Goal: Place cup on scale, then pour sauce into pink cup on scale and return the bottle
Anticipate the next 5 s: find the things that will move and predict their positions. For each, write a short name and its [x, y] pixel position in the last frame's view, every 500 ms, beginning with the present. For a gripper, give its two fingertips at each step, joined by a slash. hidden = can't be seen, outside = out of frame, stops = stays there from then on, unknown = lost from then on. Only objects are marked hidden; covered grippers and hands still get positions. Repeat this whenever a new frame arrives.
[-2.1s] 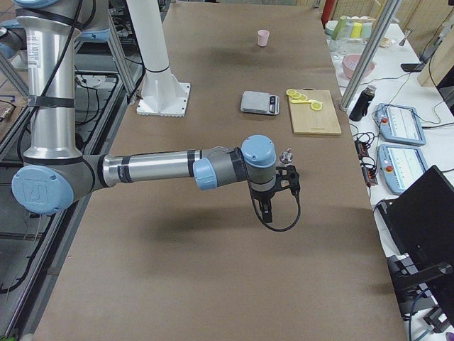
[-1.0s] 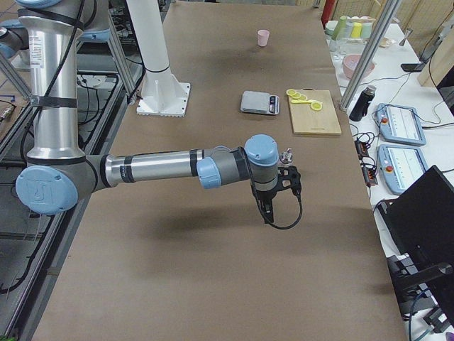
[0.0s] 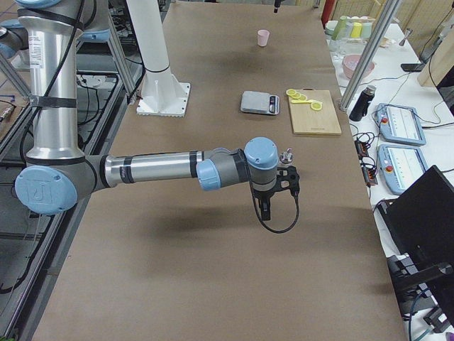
pink cup: [263, 38] [263, 38] [263, 38] [263, 38] [263, 38] [263, 38] [263, 38] [266, 40] [272, 44] [276, 49] [272, 56]
robot's left gripper: [277, 11]/[275, 16] [275, 20]/[273, 26] [274, 23]/[271, 29] [272, 25]/[268, 30] [269, 28]/[265, 34] [267, 30]/[264, 35] [266, 32]/[264, 36] [265, 36]/[265, 36] [272, 38]/[272, 38] [277, 45]/[277, 45] [270, 52]/[270, 52]
robot's right gripper: [263, 192]/[266, 216] [263, 192]/[266, 216] [263, 192]/[266, 216] [264, 192]/[266, 216] [264, 194]/[266, 218] [264, 194]/[267, 218] [265, 194]/[268, 218] [266, 195]/[268, 219] [266, 195]/[269, 219] [266, 193]/[272, 216] [266, 187]/[276, 208]

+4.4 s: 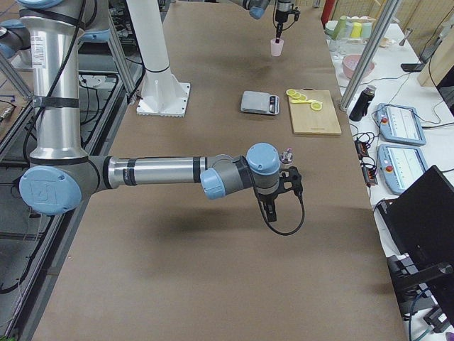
pink cup: [277, 48] [272, 54] [268, 61] [267, 71] [265, 81] [264, 87] [263, 90] [261, 91] stops
robot's left gripper: [277, 43]/[277, 43] [271, 51]/[271, 51] [267, 60]/[267, 60] [265, 72]/[265, 72] [264, 80]/[264, 80] [263, 83]/[263, 83] [262, 86]/[262, 86] [259, 89]/[259, 89] [259, 87]/[259, 90] [260, 79]/[260, 87] [262, 71]/[263, 78]
robot's right gripper: [266, 194]/[271, 217] [266, 188]/[275, 209] [270, 182]/[281, 201] [274, 174]/[286, 193] [277, 171]/[289, 188] [278, 169]/[290, 186] [277, 169]/[290, 186] [278, 169]/[291, 186] [279, 169]/[291, 186] [279, 170]/[291, 187] [275, 175]/[288, 191]

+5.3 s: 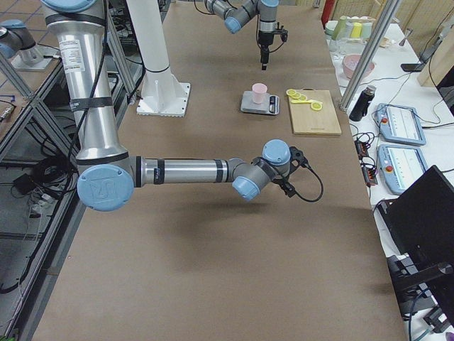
robot's left gripper: [262, 65]/[263, 72] [264, 57]/[264, 63] stops
robot's right gripper: [274, 177]/[288, 193] [271, 173]/[286, 187] [270, 173]/[285, 187] [269, 172]/[284, 185] [268, 172]/[283, 184] [269, 169]/[284, 181] [272, 165]/[287, 177] [273, 163]/[288, 175] [275, 162]/[291, 174] [277, 162]/[292, 174] [280, 161]/[291, 171]

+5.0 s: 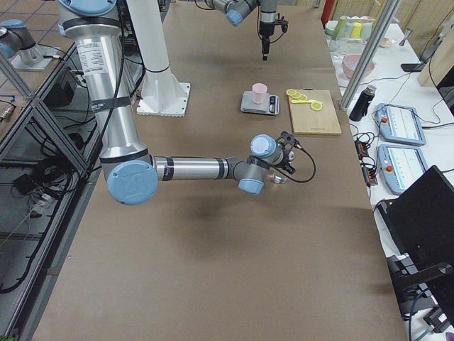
clear glass sauce bottle: [284, 168] [284, 168] [285, 160] [284, 149] [282, 137] [279, 127] [274, 120] [277, 112] [281, 105] [286, 99] [289, 98]
robot's left gripper: [264, 55]/[264, 62] [264, 55]/[264, 62] [266, 51]/[266, 58] [270, 38]/[268, 45] [274, 23]/[271, 29] [271, 14]/[268, 20] [269, 12]/[266, 18] stops
robot's right gripper: [280, 161]/[291, 171] [280, 161]/[291, 170] [282, 155]/[291, 164] [286, 143]/[295, 152] [285, 128]/[293, 136] [273, 119]/[283, 124] [270, 113]/[282, 115] [275, 109]/[287, 108] [279, 100]/[290, 98] [282, 96]/[293, 94] [285, 95]/[297, 91]

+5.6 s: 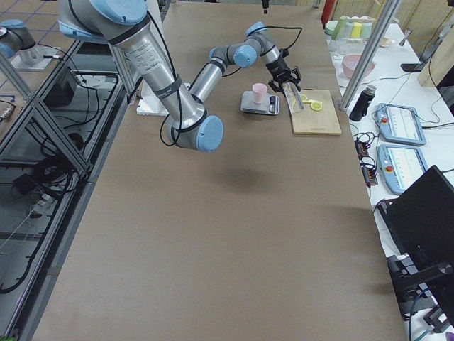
clear glass sauce bottle: [293, 97] [290, 97] [288, 98] [283, 98] [281, 97] [281, 95] [282, 92] [284, 91] stops
robot's left gripper: [267, 9]/[265, 14] [267, 4]/[266, 10] outside stops
robot's right gripper: [287, 98]/[299, 92] [285, 99]/[296, 92] [282, 100]/[294, 92] [277, 100]/[288, 93] [275, 101]/[285, 93] [274, 98]/[285, 90] [277, 97]/[287, 88] [279, 96]/[288, 86] stops

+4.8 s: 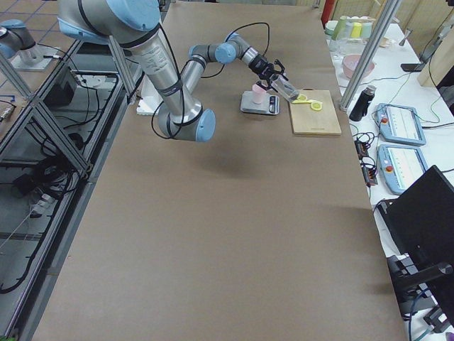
clear glass sauce bottle: [284, 87] [286, 96] [288, 104] [290, 112] [292, 122] [294, 132] [296, 142] [298, 152] [297, 161] [298, 170] [299, 178]
robot's right gripper: [279, 93]/[288, 83] [280, 94]/[290, 85] [283, 102]/[293, 96] [287, 110]/[298, 108] [290, 122]/[302, 124] [294, 128]/[305, 132] [302, 131]/[311, 138] [300, 143]/[308, 152] [297, 152]/[304, 163] [299, 167]/[306, 178] [300, 171]/[307, 182]

